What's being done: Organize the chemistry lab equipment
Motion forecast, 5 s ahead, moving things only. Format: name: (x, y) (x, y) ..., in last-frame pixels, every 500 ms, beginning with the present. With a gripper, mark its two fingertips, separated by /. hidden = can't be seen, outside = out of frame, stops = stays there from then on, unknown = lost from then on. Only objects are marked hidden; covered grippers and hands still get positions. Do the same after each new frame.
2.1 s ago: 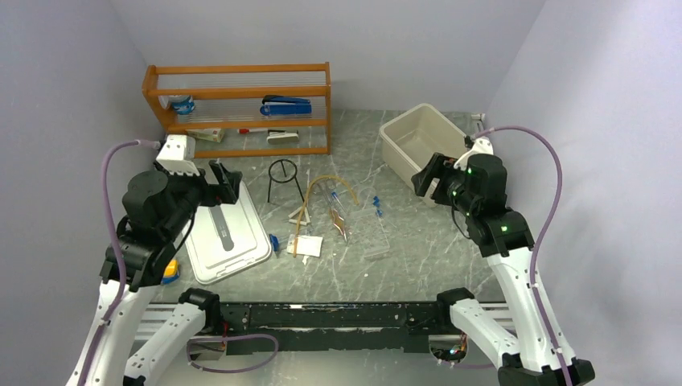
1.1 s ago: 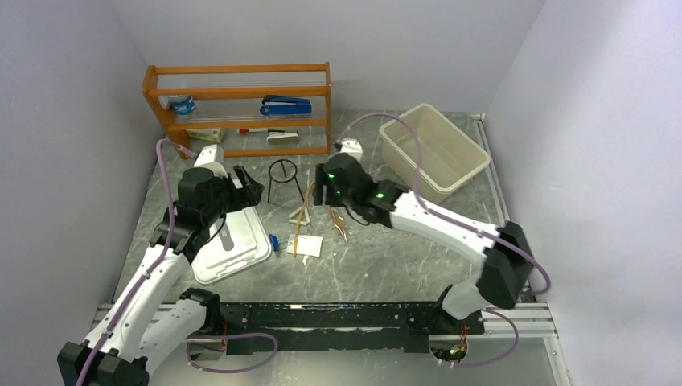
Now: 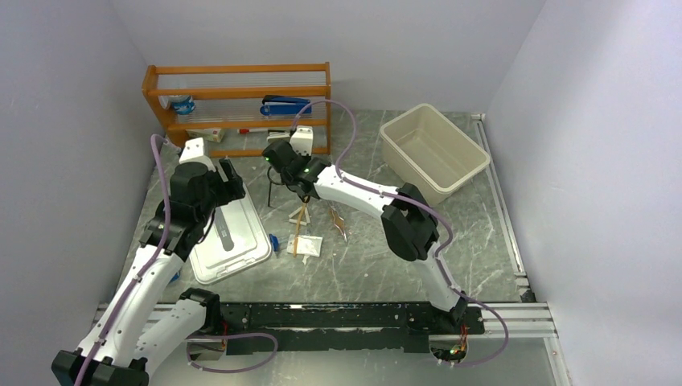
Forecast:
black wire tripod stand: (285, 181) (282, 178) (284, 153) (335, 136) (407, 131) (417, 146) (402, 152) (390, 150) (388, 149) hidden hidden
beige plastic bin: (434, 152) (434, 152) (434, 152) (434, 152) (434, 152) (431, 154) (411, 156) stops
robot's left gripper: (214, 185)/(241, 178) (212, 184)/(239, 178) (207, 184)/(235, 177) (216, 181)/(246, 176) (235, 180)/(263, 177) (238, 180)/(265, 177) (238, 184)/(264, 181) (238, 185)/(264, 182) (237, 185)/(264, 182) (236, 185)/(265, 182) (229, 186)/(257, 180)
robot's right gripper: (292, 173)/(296, 173) (291, 171)/(293, 171) (288, 142)/(291, 142) (375, 103)/(378, 103) (442, 114)/(444, 115) (427, 141)/(430, 142) (413, 149)/(415, 150) (402, 148)/(403, 149) (395, 146)/(405, 152) (399, 122)/(418, 130) (333, 177)/(351, 171)

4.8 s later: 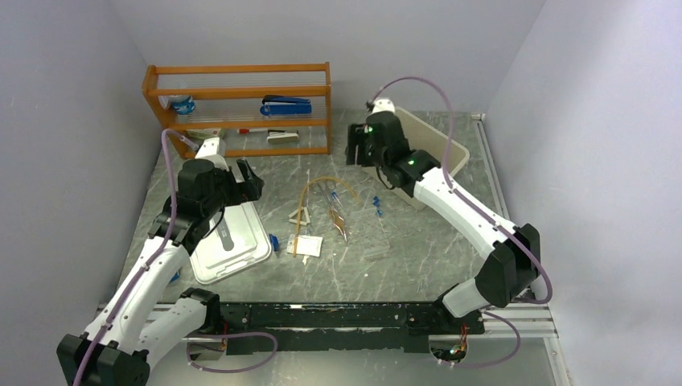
glass graduated cylinder with blue base: (292, 244) (292, 244) (292, 244) (292, 244) (292, 236) (292, 228) (292, 224) (318, 181) (370, 137) (417, 126) (419, 143)
robot's left gripper: (234, 185)/(262, 181) (233, 208)/(260, 198) (257, 239)/(274, 231) (271, 240)/(279, 238) (271, 229)/(274, 228) (275, 219)/(278, 219) (275, 217)/(277, 218) (255, 188)/(276, 190) (247, 173)/(271, 174) (262, 185)/(284, 186) (268, 187)/(289, 187)
robot's right gripper: (347, 151)/(368, 150) (312, 202)/(328, 194) (309, 207)/(324, 200) (309, 207)/(324, 201) (301, 217)/(312, 206) (294, 236)/(301, 224) (294, 231)/(295, 228) (304, 210)/(307, 206) (362, 131)/(367, 128) (415, 125)/(421, 123) (410, 147)/(414, 145)

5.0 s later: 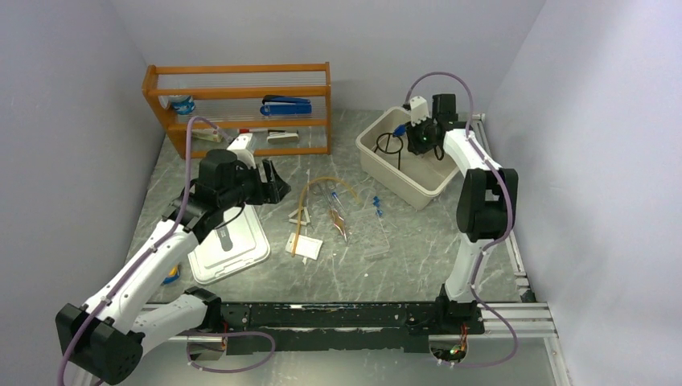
glass graduated cylinder with blue base: (418, 145) (419, 157) stops
amber rubber tubing: (317, 198) (317, 198) (317, 198) (317, 198) (317, 198) (317, 198) (317, 198) (317, 201) (317, 163) (394, 138) (412, 156)
robot's left gripper: (269, 187)/(290, 187) (273, 187)/(293, 187) (273, 186)/(293, 186) (265, 193)/(291, 191) (248, 191)/(276, 188) (243, 193)/(271, 189) (240, 193)/(267, 189) stops
robot's right gripper: (410, 149)/(414, 147) (413, 159)/(417, 156) (412, 159)/(422, 153) (421, 119)/(439, 115) (338, 171)/(353, 172) (300, 190)/(313, 191) (296, 193)/(306, 194) (304, 192)/(304, 192) (299, 140)/(299, 140) (375, 102)/(375, 102) (407, 129)/(407, 129)

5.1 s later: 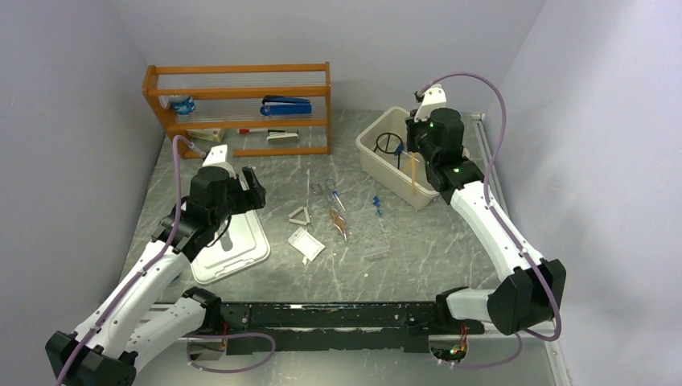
amber rubber tubing: (416, 162) (422, 130) (420, 156) (416, 168) (415, 171) (415, 171) (415, 171) (415, 171) (415, 171) (415, 171) hidden
metal crucible tongs: (331, 208) (331, 208) (331, 208) (331, 208) (331, 208) (331, 208) (331, 208) (331, 208) (330, 201) (336, 183) (368, 143)
robot's right gripper: (410, 127)/(410, 127) (420, 99)/(420, 99) (417, 126)/(417, 126) (411, 149)/(412, 149) (406, 138)/(419, 141) (342, 170)/(359, 166) (330, 199)/(340, 195) (324, 206)/(334, 203) (326, 202)/(330, 201) (323, 185)/(327, 183) (376, 131)/(380, 130)

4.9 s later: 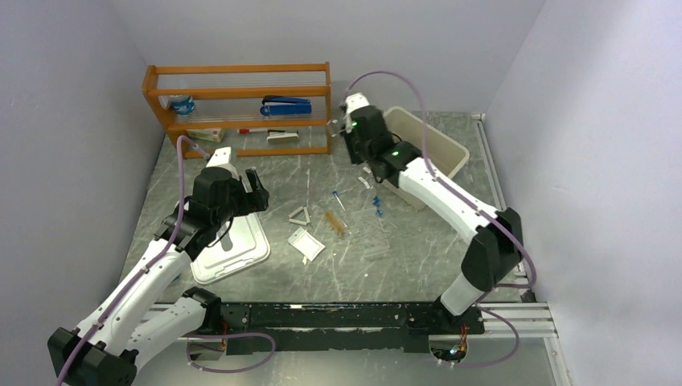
metal crucible tongs: (352, 152) (410, 121) (413, 142) (413, 151) stops
brown test tube brush: (329, 216) (329, 216) (329, 216) (329, 216) (329, 216) (329, 216) (329, 216) (328, 216) (343, 194) (357, 172) (378, 155)
robot's right gripper: (351, 148)/(355, 146) (413, 115)/(417, 113) (415, 143)/(418, 141) (418, 149)/(418, 149) (416, 145)/(418, 143) (406, 115)/(421, 111) (332, 186)/(346, 179) (321, 216)/(330, 211) (318, 206)/(319, 206) (320, 187)/(320, 187) (390, 132)/(390, 132)

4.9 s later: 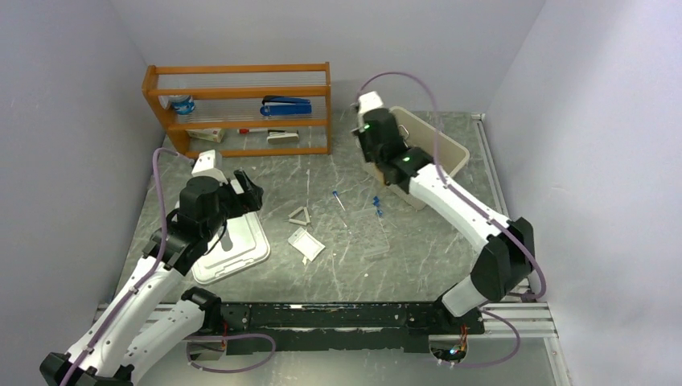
brown test tube brush: (369, 155) (419, 155) (418, 166) (419, 171) hidden (419, 171) (419, 171) (419, 171) hidden (419, 171) (419, 171)
clear glass funnel: (355, 181) (355, 181) (355, 181) (355, 181) (355, 181) hidden hidden hidden (384, 127) hidden hidden
robot's left gripper: (234, 195)/(261, 189) (237, 196)/(265, 190) (241, 196)/(268, 191) (241, 196)/(268, 191) (242, 196)/(269, 191) (244, 196)/(271, 192) (241, 195)/(267, 190) (241, 197)/(268, 192) (239, 196)/(266, 191) (246, 198)/(272, 193) (255, 199)/(280, 197)
robot's right gripper: (369, 142)/(369, 142) (424, 128)/(424, 128) (417, 143)/(418, 142) (410, 131)/(422, 127) (361, 163)/(375, 159) (355, 185)/(369, 189) (359, 183)/(371, 189) (358, 182)/(358, 182) (362, 147)/(362, 147) (440, 140)/(440, 140) (432, 165)/(432, 165)

